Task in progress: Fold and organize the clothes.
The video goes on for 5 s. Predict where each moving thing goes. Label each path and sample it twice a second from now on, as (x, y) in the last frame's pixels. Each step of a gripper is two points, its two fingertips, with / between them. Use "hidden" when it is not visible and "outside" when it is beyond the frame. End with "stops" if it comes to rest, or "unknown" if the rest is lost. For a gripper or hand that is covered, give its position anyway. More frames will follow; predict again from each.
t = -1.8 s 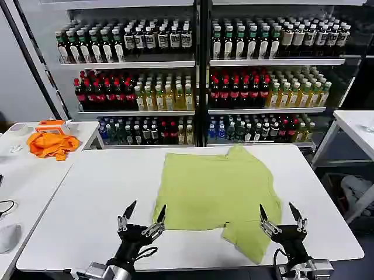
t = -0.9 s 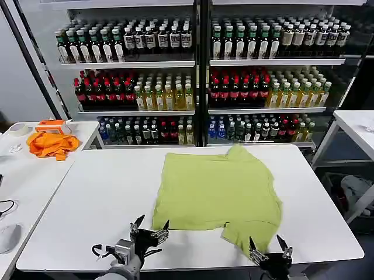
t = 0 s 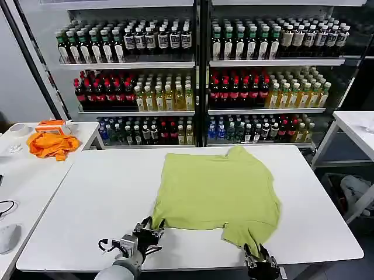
light green T-shirt: (217, 195) (217, 197) (216, 199) (215, 194) (215, 189) (215, 188) (216, 188) (216, 188) (215, 189) (213, 196) (206, 210)
robot's left gripper: (158, 224)/(158, 224) (157, 225)/(157, 225) (154, 220)/(154, 220) (155, 212)/(155, 212) (159, 204)/(160, 204) (153, 198)/(172, 203) (151, 204)/(171, 207) (162, 212)/(163, 212) (162, 214)/(163, 215) (157, 221)/(157, 221) (132, 237)/(153, 240)
robot's right gripper: (251, 249)/(251, 249) (255, 245)/(255, 245) (266, 226)/(266, 226) (272, 203)/(272, 203) (268, 193)/(268, 193) (254, 197)/(275, 194) (265, 202)/(287, 201) (274, 212)/(274, 212) (271, 214)/(271, 214) (268, 223)/(268, 223) (257, 239)/(279, 236)

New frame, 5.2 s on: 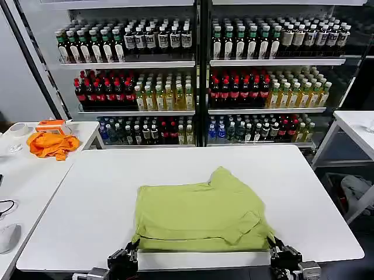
light green T-shirt: (203, 216) (203, 217) (202, 217) (201, 217) (201, 217) (200, 217) (199, 216) (199, 217) (198, 220) (199, 226) (200, 227)
robot's left gripper: (127, 241)/(149, 244) (112, 224)/(134, 227) (122, 203)/(141, 205) (134, 189)/(152, 191) (145, 191)/(145, 191) (146, 194)/(146, 194) (145, 191)/(145, 191) (143, 186)/(144, 186) (143, 194)/(143, 194) (134, 206)/(153, 211) (130, 207)/(150, 212)
robot's right gripper: (259, 234)/(282, 230) (256, 205)/(278, 202) (236, 177)/(255, 175) (224, 174)/(241, 172) (223, 176)/(223, 176) (221, 179)/(221, 179) (223, 176)/(223, 176) (232, 170)/(232, 170) (242, 186)/(242, 186) (237, 206)/(257, 204) (243, 214)/(263, 212)

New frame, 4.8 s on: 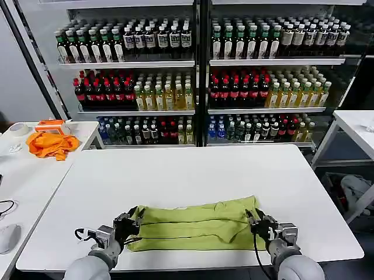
light green T-shirt: (200, 227) (200, 227) (200, 227) (200, 227) (200, 227) (200, 227) (200, 227) (200, 227) (181, 225) (157, 220) (154, 218)
robot's left gripper: (132, 208)/(151, 213) (131, 215)/(152, 218) (144, 227)/(144, 227) (144, 225)/(144, 225) (134, 227)/(154, 225) (139, 228)/(158, 224) (150, 223)/(151, 223) (149, 226)/(150, 225) (138, 219)/(139, 219) (88, 201)/(89, 201) (131, 193)/(131, 193)
robot's right gripper: (240, 211)/(260, 209) (247, 218)/(268, 216) (250, 221)/(271, 219) (251, 221)/(272, 220) (250, 222)/(272, 221) (251, 222)/(272, 220) (249, 224)/(271, 222) (249, 224)/(271, 222) (250, 221)/(272, 220) stops

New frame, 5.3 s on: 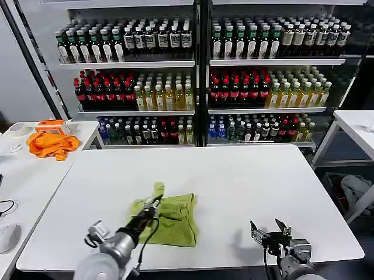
light green T-shirt: (164, 220) (164, 220) (165, 220) (165, 220) (168, 220) (170, 220) (141, 212) (87, 202) (91, 206) (137, 208) (163, 206)
robot's left gripper: (159, 198)/(161, 197) (172, 207)/(187, 201) (154, 205)/(170, 199) (132, 213)/(149, 208) (149, 213)/(150, 213) (152, 212)/(152, 212) (136, 201)/(137, 201) (67, 180)/(68, 180) (108, 196)/(108, 197) (163, 207)/(163, 207) (191, 193)/(210, 199)
robot's right gripper: (250, 220)/(271, 218) (248, 221)/(269, 219) (248, 220)/(269, 218) (249, 219)/(270, 218) (251, 219)/(272, 218) (251, 219)/(273, 217) (252, 218)/(274, 216) (250, 216)/(271, 214) (251, 214)/(273, 212) (250, 211)/(271, 209) (242, 205)/(263, 203)

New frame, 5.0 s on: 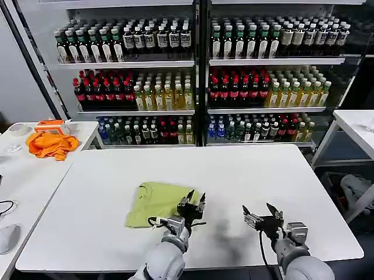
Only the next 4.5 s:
light green T-shirt: (163, 206) (163, 206) (163, 206) (165, 205) (181, 201) (200, 197) (205, 197) stops
robot's left gripper: (191, 193)/(210, 199) (152, 181)/(173, 182) (105, 186)/(127, 182) (95, 191)/(118, 187) (98, 191)/(121, 187) (105, 190)/(128, 187) (112, 189)/(135, 188) (115, 189)/(139, 191) (110, 183)/(135, 185) (114, 183)/(139, 185)
robot's right gripper: (242, 205)/(263, 203) (205, 198)/(223, 197) (189, 199)/(189, 199) (190, 201)/(190, 201) (204, 188)/(204, 188) (220, 184)/(237, 181) (237, 176)/(257, 172) (246, 187)/(268, 184) (248, 189)/(271, 185) (254, 187)/(278, 183)

